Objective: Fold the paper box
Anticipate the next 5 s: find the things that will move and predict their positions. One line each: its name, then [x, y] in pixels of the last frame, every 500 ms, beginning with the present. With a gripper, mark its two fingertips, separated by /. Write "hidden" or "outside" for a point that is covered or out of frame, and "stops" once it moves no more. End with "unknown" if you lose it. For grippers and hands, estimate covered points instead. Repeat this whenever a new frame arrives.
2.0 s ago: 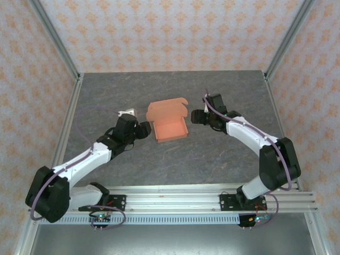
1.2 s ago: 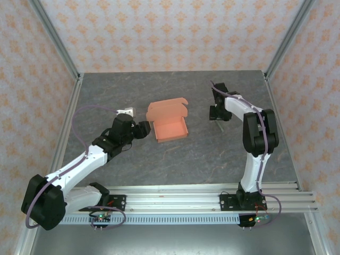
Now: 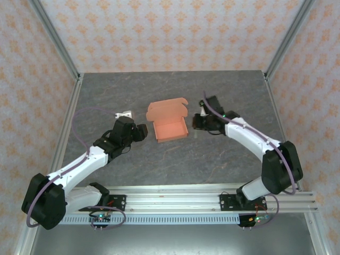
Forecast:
grey pen: [195, 129] [168, 132] [168, 132] [169, 132] [170, 133] [170, 133] [170, 133] [170, 132] [170, 131] [167, 127] hidden
robot's left gripper: [133, 129]/[144, 127] [131, 128]/[143, 127] [130, 129]/[141, 127] [130, 129]/[141, 127] [133, 121]/[145, 121] [137, 110]/[150, 114] [144, 109]/[153, 112] [146, 110]/[153, 113] [148, 112]/[151, 113] [153, 112]/[153, 112] [154, 113]/[154, 113]
robot's right gripper: [195, 123]/[197, 123] [170, 125]/[171, 126] [169, 124]/[171, 126] [169, 121]/[174, 124] [189, 107]/[200, 106] [185, 113]/[192, 110] [183, 111]/[186, 109] [182, 109]/[184, 108] stops

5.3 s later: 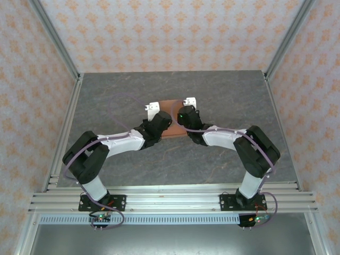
orange paper box: [172, 118] [172, 123] [172, 127] [170, 130] [170, 132] [167, 130] [165, 129] [165, 129] [165, 128] [164, 128] [163, 127]
robot's left gripper: [156, 115]/[156, 115] [156, 121]/[156, 121] [155, 125]/[155, 125] [154, 127]/[154, 127] [153, 130]/[154, 130] [151, 130]/[151, 130] [150, 130]/[150, 130] [150, 130]/[150, 130] [150, 130]/[150, 130] [149, 131]/[150, 131] [147, 132]/[152, 132]
robot's right gripper: [185, 110]/[185, 110] [186, 113]/[186, 113] [185, 117]/[186, 117] [184, 122]/[185, 122] [184, 125]/[187, 124] [183, 128]/[192, 127] [188, 125]/[198, 124] [182, 97]/[193, 96] [173, 109]/[183, 110] [174, 116]/[183, 117] [174, 118]/[183, 119]

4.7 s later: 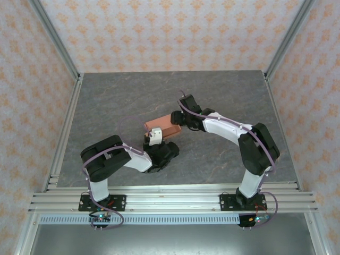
orange paper box: [163, 127] [163, 126] [163, 126] [164, 127] [166, 127] [167, 128] [166, 128] [166, 127] [167, 128] [168, 129] [170, 129]
robot's left gripper: [148, 133]/[151, 132] [144, 135]/[150, 134] [140, 141]/[148, 141] [135, 138]/[143, 138] [144, 130]/[153, 129] [145, 130]/[154, 129] [144, 119]/[155, 119] [145, 117]/[155, 118] [147, 120]/[156, 121] [148, 122]/[157, 123] [150, 127]/[159, 127]
robot's right gripper: [174, 118]/[183, 119] [174, 119]/[183, 119] [174, 120]/[183, 120] [174, 119]/[183, 120] [175, 120]/[184, 120] [176, 122]/[184, 122] [175, 122]/[184, 120] [175, 120]/[184, 119] [181, 127]/[192, 127] [173, 132]/[180, 136] [179, 128]/[181, 130]

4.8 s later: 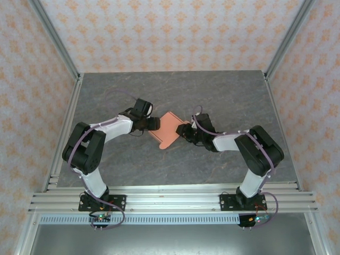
orange paper box: [169, 130] [171, 129] [172, 129] [172, 128] [171, 127] [171, 125] [171, 121] stops
robot's left gripper: [148, 125]/[158, 125] [150, 128]/[160, 128] [152, 128]/[160, 128] [157, 127]/[161, 127] [157, 126]/[159, 126] [157, 126]/[159, 125] [159, 128]/[161, 127] [152, 129]/[158, 128] [147, 133]/[160, 138] [158, 124]/[173, 135] [162, 123]/[171, 130]
robot's right gripper: [176, 130]/[180, 133] [180, 125]/[182, 127] [180, 124]/[183, 126] [182, 128]/[184, 129] [182, 125]/[182, 126] [180, 122]/[180, 122] [175, 116]/[175, 116] [174, 114]/[175, 115] stops

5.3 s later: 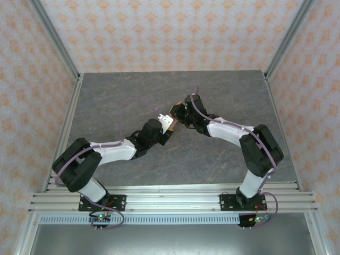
orange paper box: [171, 119] [168, 116] [171, 125] [172, 127] [173, 127] [173, 127] [173, 127] [173, 126] stops
robot's left gripper: [164, 124]/[170, 129] [158, 120]/[164, 125] [159, 125]/[162, 130] [162, 127]/[163, 133] [162, 127]/[163, 133] [162, 127]/[163, 133] [162, 127]/[163, 133] [161, 125]/[163, 131] stops
robot's right gripper: [172, 111]/[174, 112] [190, 98]/[197, 100] [188, 117]/[194, 112] [190, 122]/[194, 116] [191, 116]/[192, 114] [190, 119]/[194, 114] [190, 116]/[192, 115] [189, 114]/[189, 113] stops

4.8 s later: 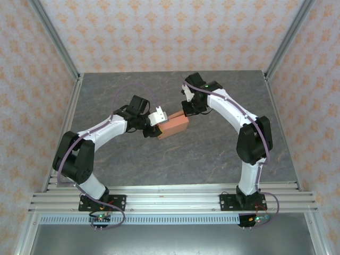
robot's left gripper: [160, 125]/[162, 131] [160, 124]/[161, 130] [160, 123]/[161, 129] [160, 123]/[162, 129] [160, 122]/[162, 129] [159, 122]/[162, 129] [158, 121]/[161, 129] [155, 119]/[160, 127] [152, 115]/[159, 120] [152, 115]/[158, 118] [154, 114]/[158, 117]

